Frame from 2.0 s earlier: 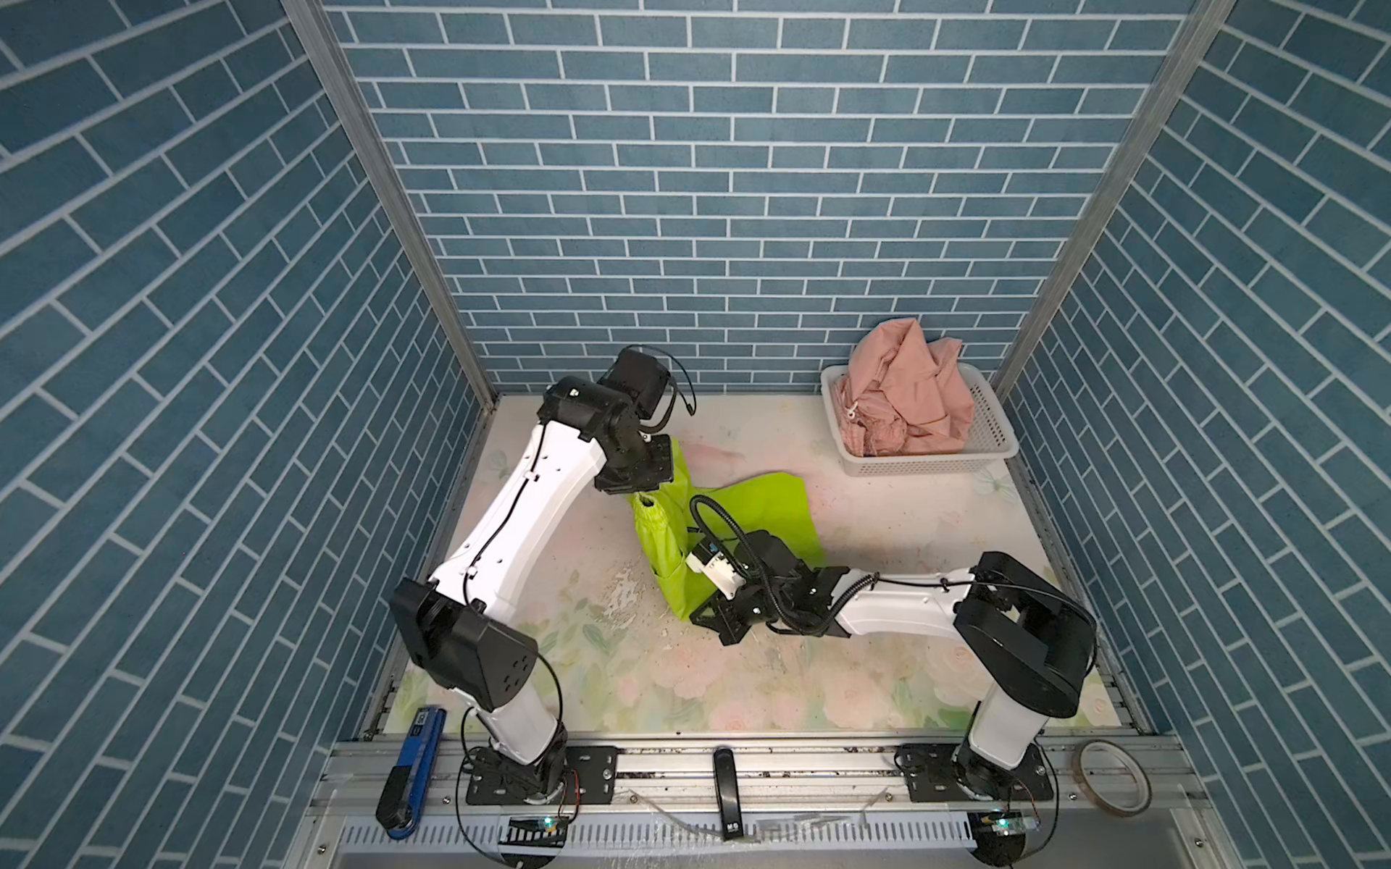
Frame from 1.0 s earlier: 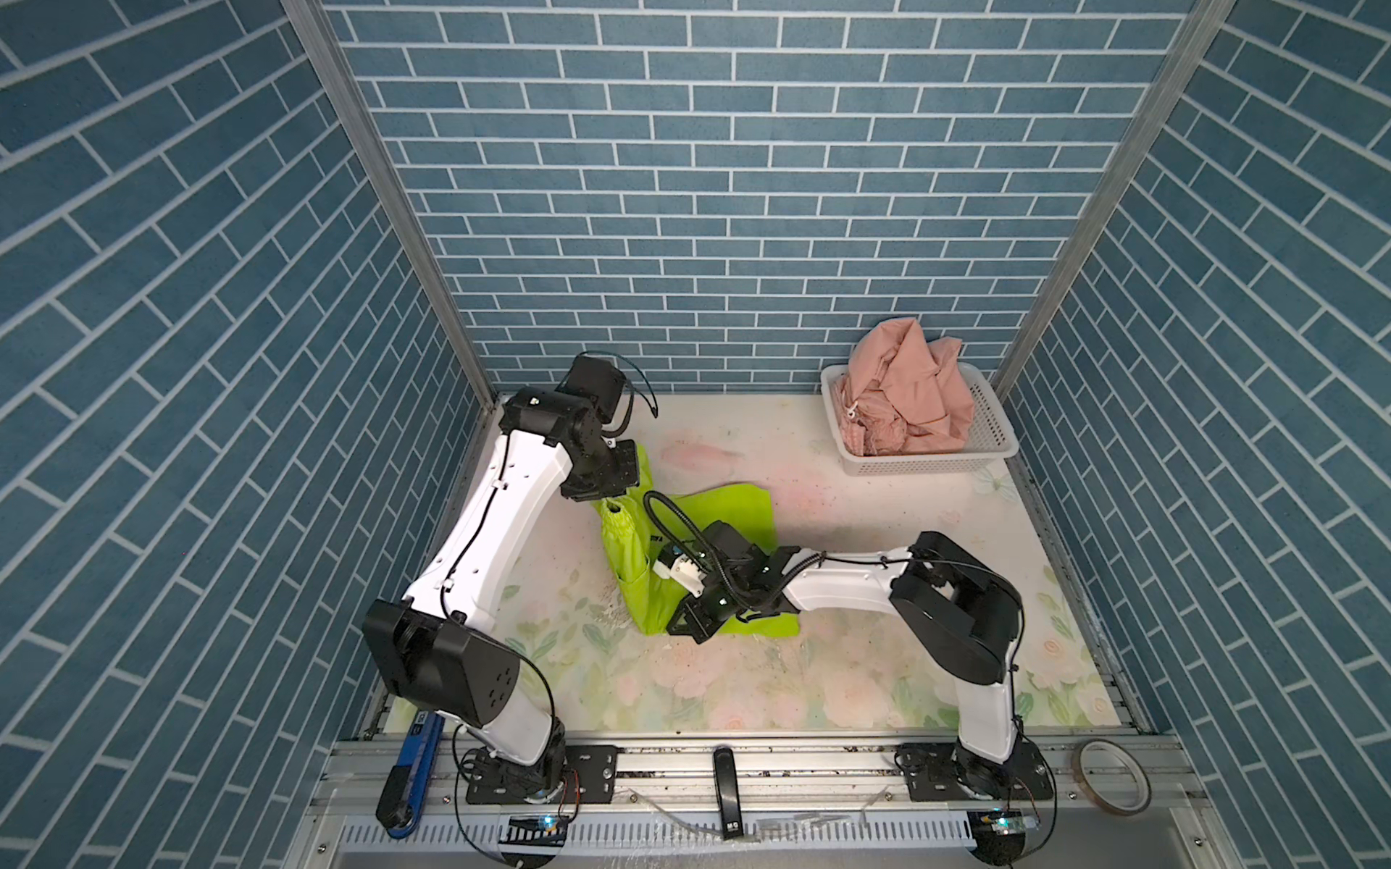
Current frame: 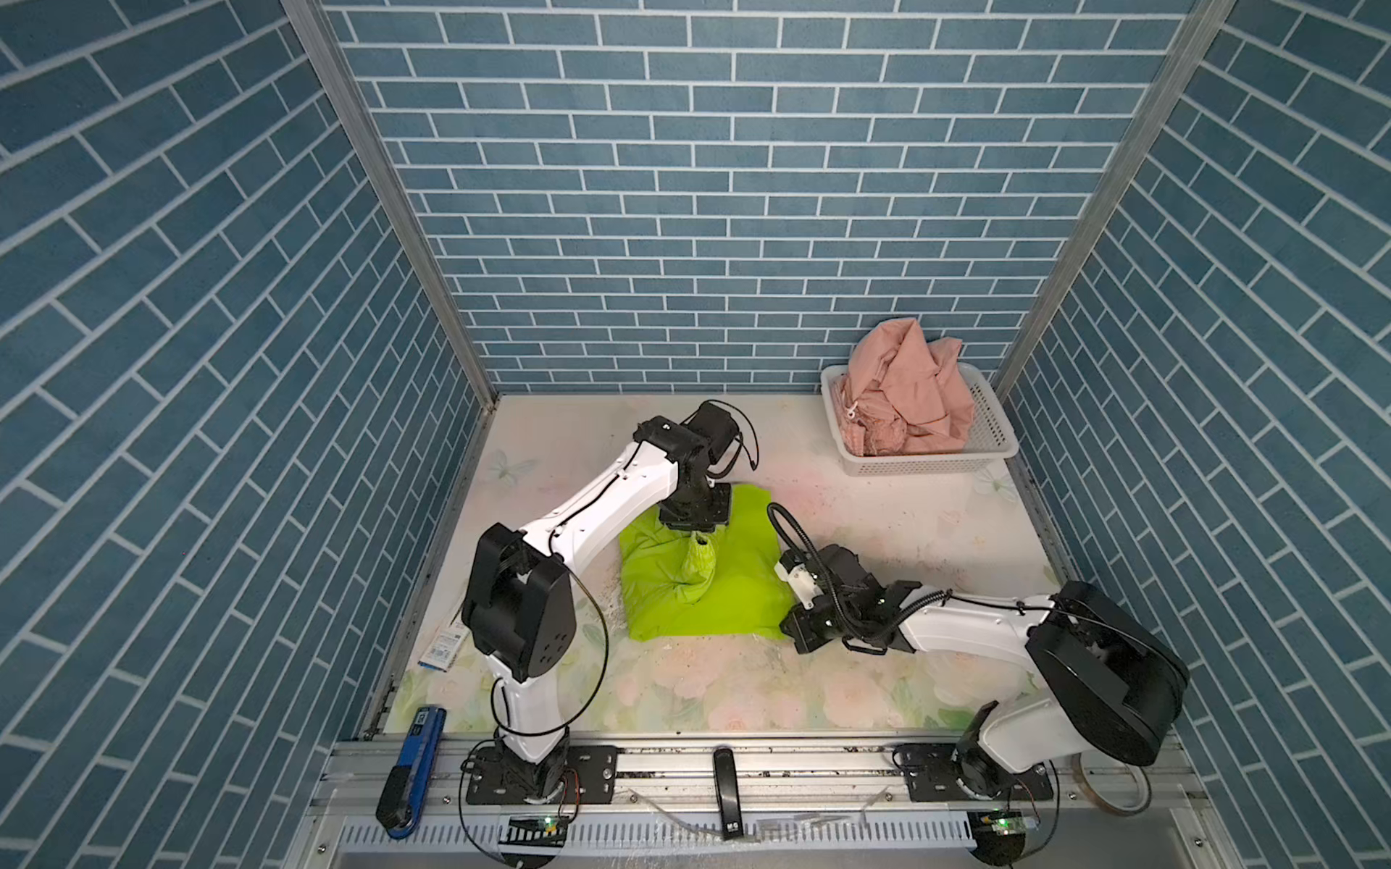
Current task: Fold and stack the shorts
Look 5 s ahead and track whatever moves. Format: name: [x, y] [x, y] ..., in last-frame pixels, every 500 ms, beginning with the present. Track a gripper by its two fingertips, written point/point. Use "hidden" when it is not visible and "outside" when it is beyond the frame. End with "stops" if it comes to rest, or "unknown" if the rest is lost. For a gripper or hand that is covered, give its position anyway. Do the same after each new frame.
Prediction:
lime green shorts: [709, 569] [719, 567] [728, 565] [728, 565] [725, 567] [712, 564] [699, 559] [688, 550] [676, 541] [642, 495] [624, 463]
robot's left gripper: [706, 529]/[712, 529] [723, 539]/[764, 542] [655, 484]/[712, 484] [639, 537]/[690, 531] [657, 553]/[706, 550] [641, 541]/[694, 540] [604, 529]/[662, 528] [637, 568]/[694, 572] [656, 588]/[709, 599] [610, 543]/[661, 549] [586, 490]/[635, 494]
robot's right gripper: [783, 628]/[783, 628] [784, 628]/[790, 625] [784, 578]/[803, 569] [779, 603]/[781, 603] [781, 605]/[791, 600] [762, 593]/[782, 582] [695, 582]/[715, 570] [774, 518]/[798, 509] [809, 543]/[834, 536] stops

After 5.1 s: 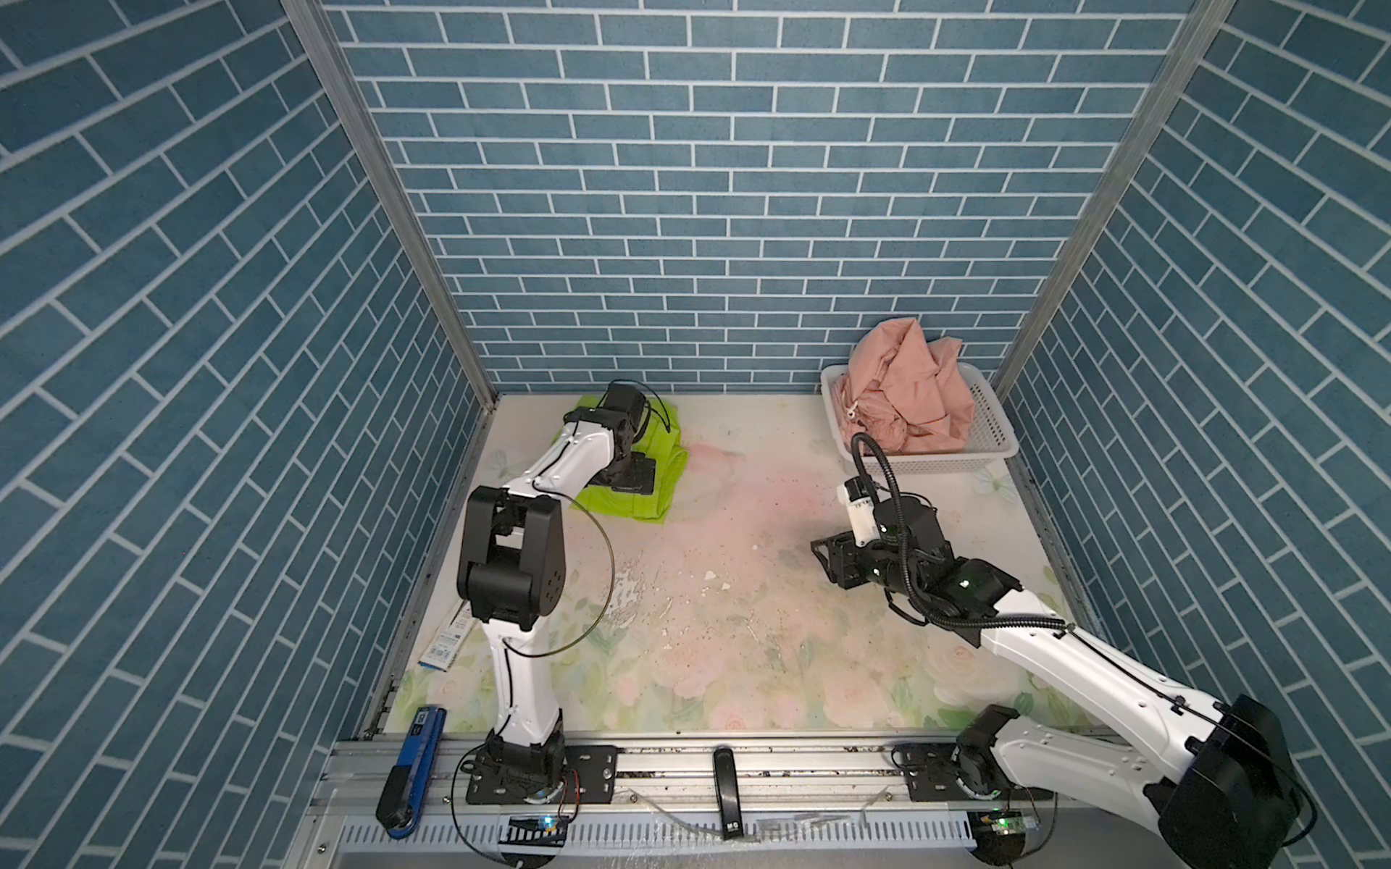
lime green shorts: [622, 458] [615, 457] [599, 454] [576, 450] [564, 450] [553, 450] stops
pink drawstring shorts: [904, 393] [904, 393] [904, 393] [904, 393] [904, 393] [904, 393] [904, 393] [902, 393] [900, 374] [809, 391] [719, 493]
robot's left gripper: [590, 483]/[640, 487] [621, 476]/[668, 487] [615, 469]/[660, 481] [558, 468]/[605, 474] [545, 433]/[598, 436] [583, 489]/[637, 482] [579, 507]/[634, 501] [585, 513]/[638, 507] [585, 512]/[639, 505] [571, 496]/[629, 492] [577, 520]/[634, 518]
robot's right gripper: [813, 545]/[839, 538] [811, 545]/[836, 538] [813, 548]/[837, 542] [813, 537]/[839, 532] [845, 444]/[878, 442] [858, 393]/[894, 392] [837, 405]/[872, 406] [861, 393]/[862, 393] [900, 273]/[901, 273] [772, 322]/[773, 322] [692, 446]/[718, 426]

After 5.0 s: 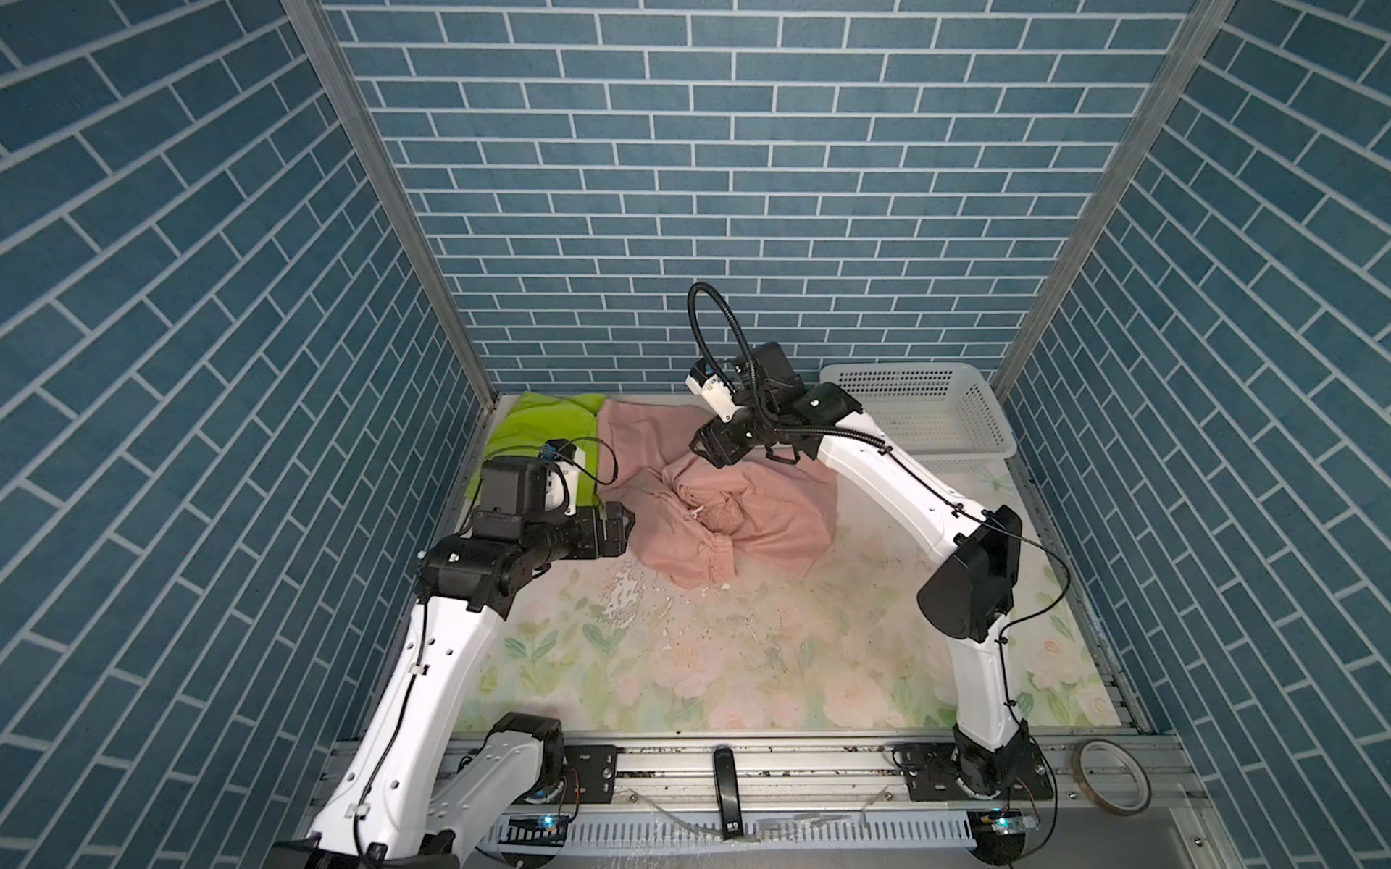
white plastic basket: [917, 413] [917, 413] [915, 415] [917, 413] [922, 418] [943, 454] [956, 453] [967, 441] stops
robot's left gripper: [577, 520]/[634, 518] [620, 551]/[671, 552] [622, 551]/[673, 551] [622, 555]/[673, 554] [621, 554]/[672, 554] [621, 555]/[672, 554] [621, 555]/[672, 554] [620, 560]/[671, 558] [656, 589]/[708, 599] [689, 575]/[738, 601] [684, 569]/[726, 593]
robot's right gripper: [692, 446]/[718, 426] [836, 480]/[870, 453] [877, 475]/[907, 444] [884, 463]/[911, 435] [885, 469]/[902, 454] [871, 466]/[890, 459] [879, 466]/[907, 457] [891, 429]/[919, 422] [889, 407]/[918, 405] [838, 480]/[867, 475] [843, 496]/[871, 490]

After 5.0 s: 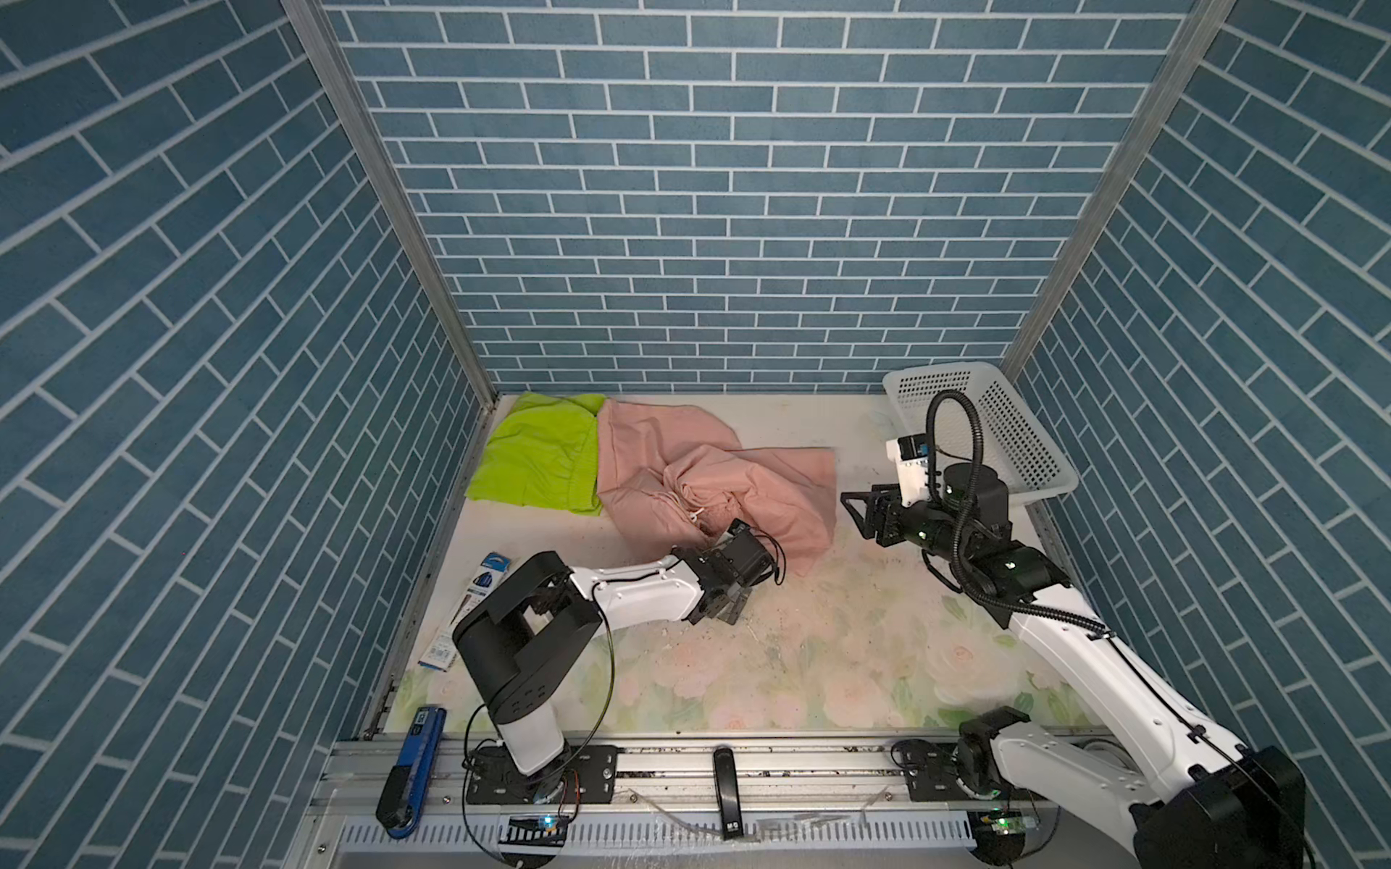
pink drawstring shorts: [719, 493] [718, 485] [718, 512] [719, 541] [717, 542] [711, 541] [708, 543] [701, 549] [695, 563] stops
robot's left gripper: [684, 569]/[726, 593] [698, 547]/[701, 548] [622, 488]/[624, 489] [616, 510]/[618, 511] [612, 516]/[614, 516] [598, 482]/[609, 484] [597, 462]/[647, 473] [554, 522]/[616, 520] [530, 539]/[590, 523] [570, 586]/[620, 564] [599, 633]/[643, 604]
robot's right gripper: [843, 496]/[871, 490] [824, 515]/[851, 507] [742, 566]/[763, 538] [696, 581]/[711, 544] [681, 535]/[688, 520] [721, 459]/[722, 457] [763, 480]/[763, 478] [709, 599]/[709, 597] [663, 550]/[673, 525] [664, 543]/[681, 520] [672, 529]/[692, 508]

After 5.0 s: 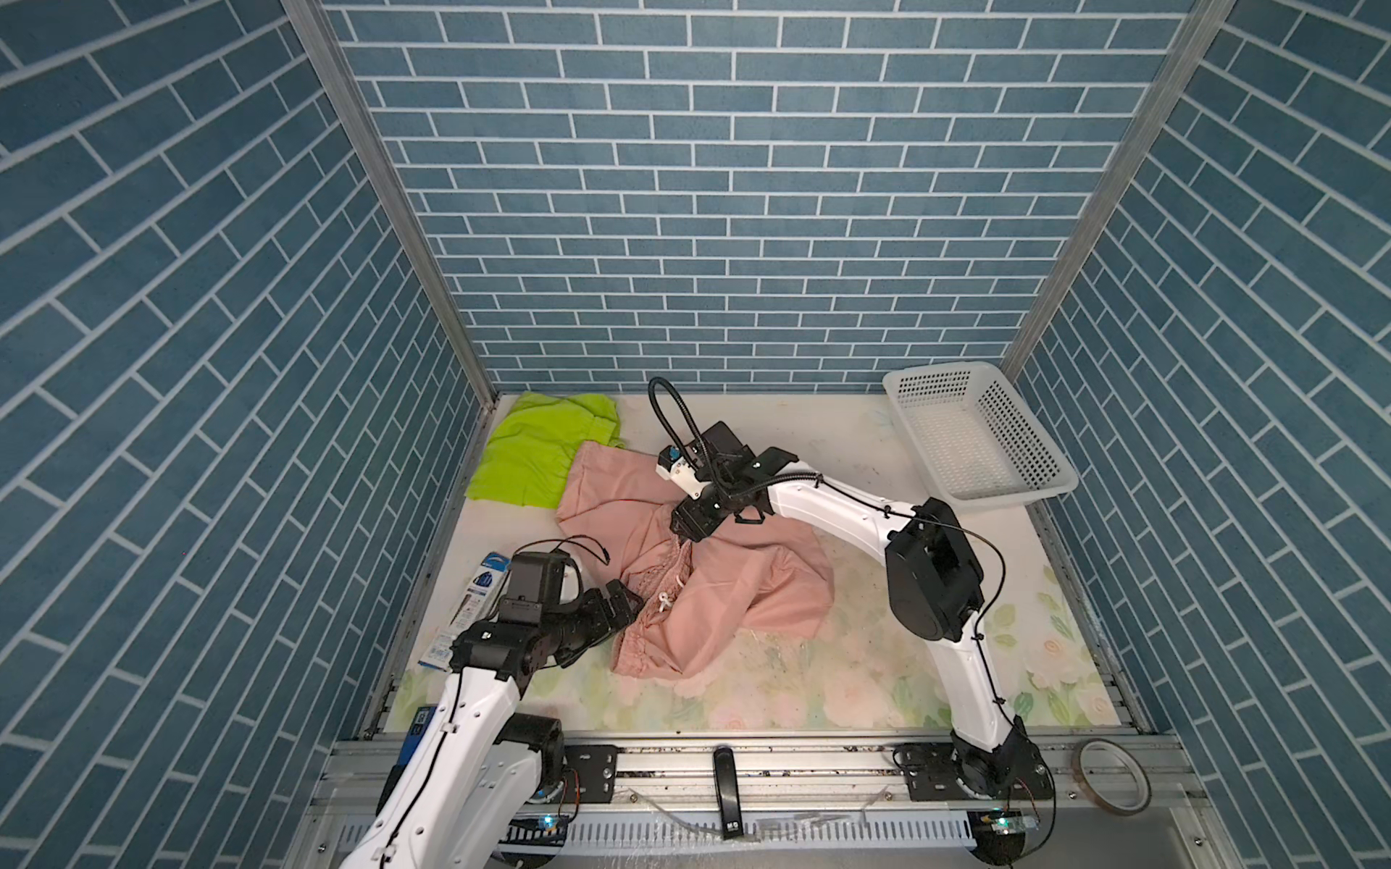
pink drawstring shorts: [695, 563] [695, 563] [695, 562] [700, 555] [720, 538] [736, 511] [752, 484] [757, 489] [756, 514] [753, 533] [747, 525]
robot's left gripper: [599, 633]/[643, 604] [620, 658]/[651, 638] [634, 648]/[637, 647] [631, 625]/[634, 623] [635, 509]/[638, 509] [668, 392]/[671, 394] [654, 400]/[657, 403] [619, 388]/[623, 391] [590, 405]/[594, 407] [653, 404]/[656, 406] [626, 411]/[628, 412]
robot's right gripper: [672, 529]/[692, 508] [676, 503]/[699, 486] [667, 525]/[690, 509] [679, 518]/[680, 518] [763, 426]/[765, 426] [857, 368]/[859, 367] [885, 363]/[887, 362] [907, 373]/[909, 372] [930, 398]/[932, 397] [852, 394]/[854, 393] [782, 381]/[783, 381]

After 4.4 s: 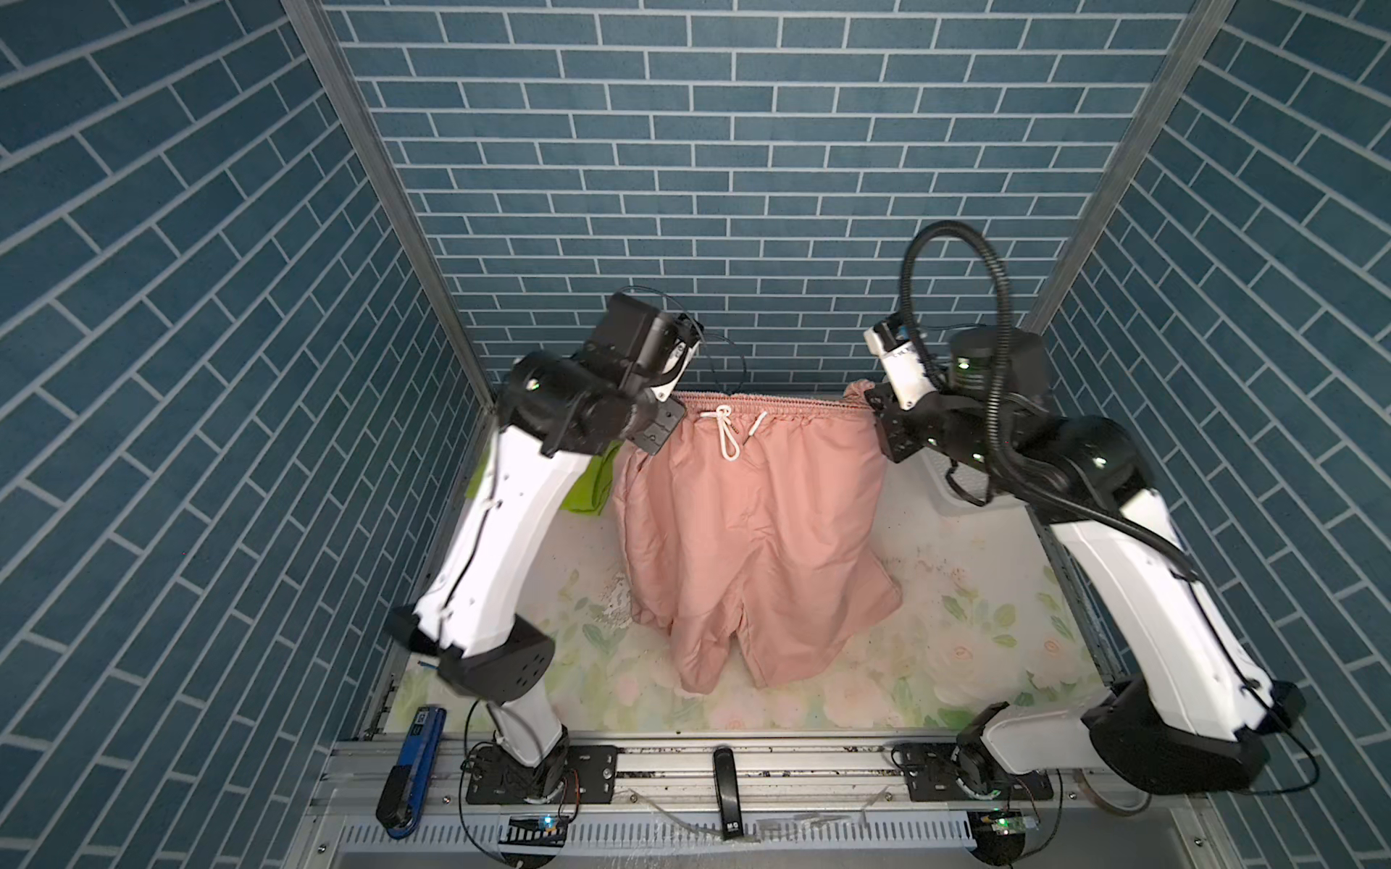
robot's left gripper: [645, 404]/[648, 406] [633, 413]/[636, 414] [572, 403]/[622, 413] [561, 562]/[620, 553] [596, 614]/[647, 598] [627, 603]/[655, 597] [679, 581]/[680, 581] [655, 568]/[697, 554] [616, 633]/[668, 615] [608, 631]/[660, 611] [632, 645]/[687, 644]
robot's right gripper: [872, 393]/[873, 392] [795, 385]/[796, 385] [783, 387]/[806, 380] [852, 482]/[885, 478] [879, 563]/[914, 564] [883, 568]/[884, 568] [909, 536]/[910, 536] [879, 519]/[905, 518] [772, 652]/[792, 622] [757, 605]/[758, 604] [749, 577]/[749, 577]

